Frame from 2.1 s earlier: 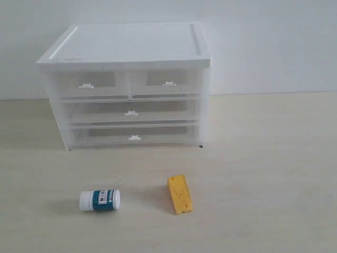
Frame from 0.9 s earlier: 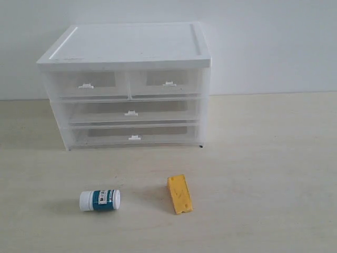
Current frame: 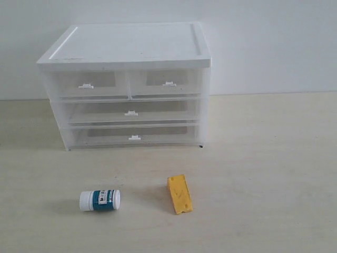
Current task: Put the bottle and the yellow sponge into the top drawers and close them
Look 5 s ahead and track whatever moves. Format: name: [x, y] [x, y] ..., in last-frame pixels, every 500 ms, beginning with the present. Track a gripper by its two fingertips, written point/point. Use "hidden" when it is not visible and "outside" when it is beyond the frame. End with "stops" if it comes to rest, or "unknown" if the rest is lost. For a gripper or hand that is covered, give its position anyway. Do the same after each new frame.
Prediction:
robot's left gripper: outside [46, 102]/[47, 101] [59, 81]/[61, 81] [64, 89]/[66, 89] [66, 89]/[68, 89] [66, 89]/[68, 89] [68, 89]/[70, 90] [70, 83]/[72, 83] [72, 83]/[74, 83] [80, 89]/[82, 89] [67, 89]/[92, 91]
robot's right gripper: outside outside outside outside outside outside outside outside [284, 126]/[284, 126] [274, 128]/[274, 128] [276, 125]/[276, 125]

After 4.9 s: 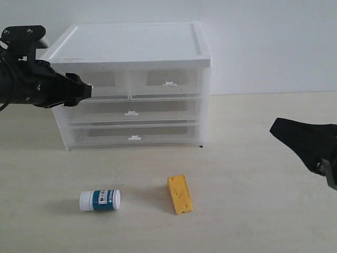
small clear plastic drawer: [165, 80] [165, 80] [165, 80] [165, 80] [165, 80] [165, 80] [165, 80] [165, 80] [164, 83] [163, 89] [162, 97]
robot's left gripper: [66, 89]/[91, 91] [75, 84]/[100, 85] [82, 91]/[106, 91] stops
robot's right gripper: [276, 125]/[276, 125] [277, 111]/[277, 111] [254, 126]/[259, 128] [184, 88]/[188, 103] [166, 80]/[171, 95] [165, 81]/[170, 95] [164, 80]/[168, 89] [165, 86]/[166, 86] [162, 89]/[162, 90] [162, 102]/[162, 103] [165, 114]/[165, 114]

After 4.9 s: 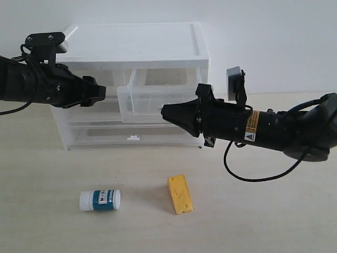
small clear plastic drawer: [162, 95] [163, 102] [162, 103] [158, 106] [154, 108] [158, 106] [161, 105] stops
robot's right gripper: [163, 112]/[163, 112] [167, 124]/[167, 125] [164, 121]/[168, 129] [162, 163]/[175, 171] [166, 185]/[186, 183] [169, 180]/[188, 180] [176, 188]/[196, 186] [177, 205]/[200, 191] [168, 194]/[191, 182] [163, 197]/[185, 186] [172, 201]/[185, 194]

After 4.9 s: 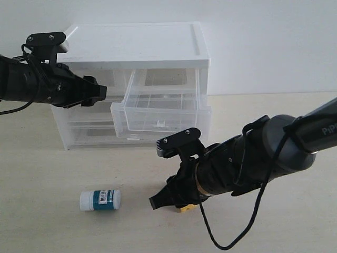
yellow sponge: [182, 194] [194, 216] [161, 140] [164, 106] [166, 84] [167, 111] [167, 110] [167, 109] [167, 108] [168, 107] hidden
small clear plastic drawer: [162, 105] [162, 105] [162, 105] [162, 105] [162, 106] [163, 106] [163, 106] [163, 106] [163, 106] [166, 104] [165, 95]
robot's right gripper: [170, 198]/[184, 191] [180, 218]/[194, 210] [148, 144]/[165, 138] [125, 85]/[142, 81] [153, 78]/[168, 76] [147, 81]/[169, 78] [129, 61]/[153, 62] [146, 113]/[169, 111] [166, 138]/[189, 135] [164, 126]/[186, 123] [153, 115]/[175, 113]

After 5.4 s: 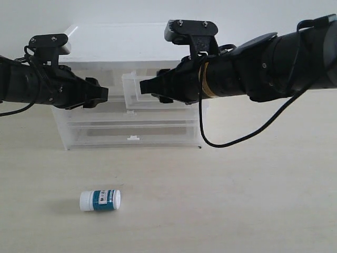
small clear plastic drawer: [164, 87] [165, 82] stops
robot's left gripper: [83, 91]/[107, 93] [83, 91]/[107, 93] [83, 92]/[107, 94] [83, 92]/[107, 94] [87, 93]/[110, 96] [87, 93]/[110, 96] [87, 93]/[110, 97] [84, 96]/[106, 102] [67, 91]/[88, 96] [59, 96]/[72, 86] [79, 104]/[88, 93]
robot's right gripper: [150, 93]/[172, 91] [148, 83]/[169, 82] [147, 77]/[169, 76] [150, 78]/[165, 77] [172, 75]/[172, 75] [157, 83]/[175, 80] [154, 79]/[174, 77] stops

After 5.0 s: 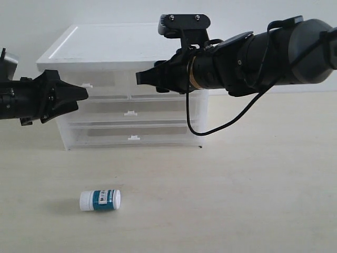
small clear plastic drawer: [90, 82] [90, 82] [90, 82] [90, 82] [90, 82] [90, 82] [90, 82] [90, 83] [90, 90] [89, 97] [88, 102]
robot's left gripper: [79, 104]/[88, 93] [74, 100]/[83, 88] [80, 92]/[87, 79] [87, 97]/[93, 84] [89, 91]/[91, 88] [89, 92]/[91, 88] [90, 91]/[92, 87] [91, 94]/[92, 91] [90, 101]/[91, 99] [90, 115]/[91, 112] [83, 128]/[85, 127]
robot's right gripper: [153, 79]/[173, 77] [153, 79]/[173, 77] [153, 79]/[173, 76] [153, 79]/[173, 76] [153, 79]/[173, 76] [153, 79]/[173, 76] [153, 79]/[173, 76] [154, 78]/[174, 75] [154, 78]/[174, 75] [154, 78]/[174, 75] [146, 84]/[165, 81]

